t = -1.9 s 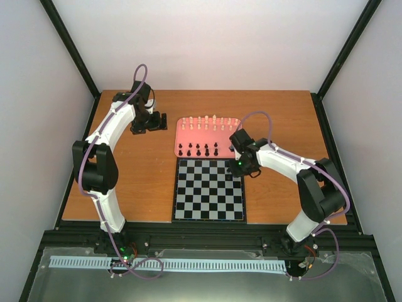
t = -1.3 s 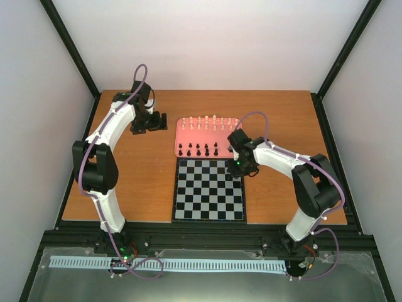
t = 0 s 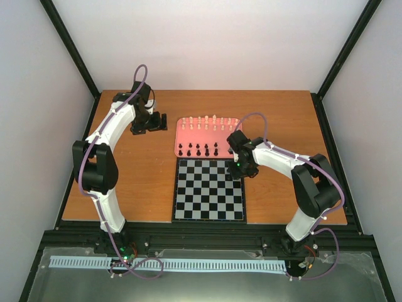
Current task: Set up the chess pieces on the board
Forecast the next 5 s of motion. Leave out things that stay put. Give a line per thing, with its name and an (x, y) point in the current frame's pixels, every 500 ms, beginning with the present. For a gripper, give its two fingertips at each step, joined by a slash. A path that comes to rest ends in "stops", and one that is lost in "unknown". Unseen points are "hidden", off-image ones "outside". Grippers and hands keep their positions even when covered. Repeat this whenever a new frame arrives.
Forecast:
robot's right gripper: (233, 176)/(241, 175) (230, 154)/(240, 152) (214, 143)/(222, 141) (213, 149)/(220, 148) (213, 153)/(219, 152) (214, 152)/(217, 152) (217, 143)/(219, 143) (238, 166)/(240, 165) (238, 180)/(240, 179) (236, 180)/(238, 180) (236, 186)/(238, 186)

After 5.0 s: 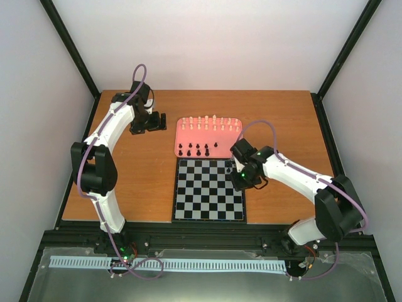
robot's right gripper: (237, 187)/(239, 187) (238, 190)/(240, 189) (237, 191)/(239, 190) (236, 190)/(238, 189) (236, 190)/(239, 189) (231, 188)/(243, 185) (223, 154)/(236, 151) (208, 144)/(217, 142) (204, 149)/(212, 147) (203, 150)/(209, 149) (205, 151)/(209, 150)

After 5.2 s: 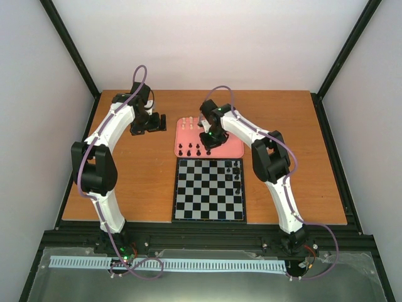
tall black chess piece: (209, 152) (226, 157) (237, 172) (239, 182) stops
robot's right gripper: (206, 149)/(209, 149) (217, 143)/(219, 142) (237, 171)/(239, 170) (238, 180)/(240, 179) (235, 177)/(238, 177) (235, 180)/(238, 179) (234, 181)/(240, 180) (232, 176)/(244, 173) (215, 144)/(226, 141) (213, 141)/(221, 139) (214, 144)/(219, 143)

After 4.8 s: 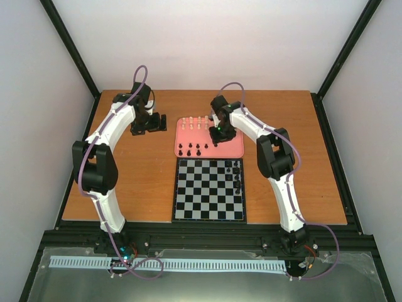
black chess pawn: (215, 145) (217, 145) hidden hidden hidden (229, 183) (229, 184) stops
robot's right gripper: (213, 143)/(220, 142) (215, 144)/(217, 143) (220, 142)/(221, 142) (228, 177)/(229, 177) (226, 180)/(228, 180) (226, 181)/(228, 181) (227, 183)/(228, 183) (227, 184)/(229, 183) (226, 183)/(229, 182) (226, 180)/(229, 179) (228, 185)/(229, 185)

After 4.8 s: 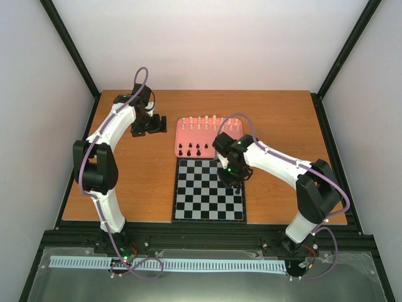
robot's right gripper: (228, 185)/(229, 184) (228, 185)/(228, 185) (229, 186)/(229, 185) (230, 186)/(230, 186) (229, 185)/(229, 185) (232, 184)/(232, 184) (233, 185)/(233, 185) (233, 185)/(234, 185) (233, 185)/(233, 185) (232, 183)/(233, 183) (210, 152)/(220, 147)

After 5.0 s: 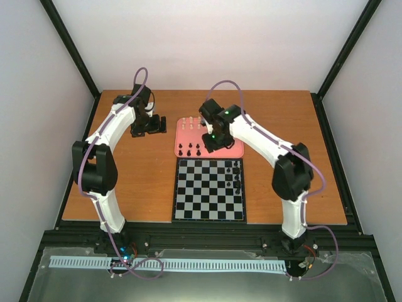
robot's right gripper: (208, 149)/(219, 146) (201, 143)/(208, 141) (203, 146)/(208, 144) (205, 144)/(206, 144) (204, 145)/(207, 144) (203, 144)/(206, 143) (203, 145)/(206, 144) (204, 146)/(206, 145) (208, 147)/(209, 146) (225, 172)/(226, 171) (227, 190)/(228, 189)

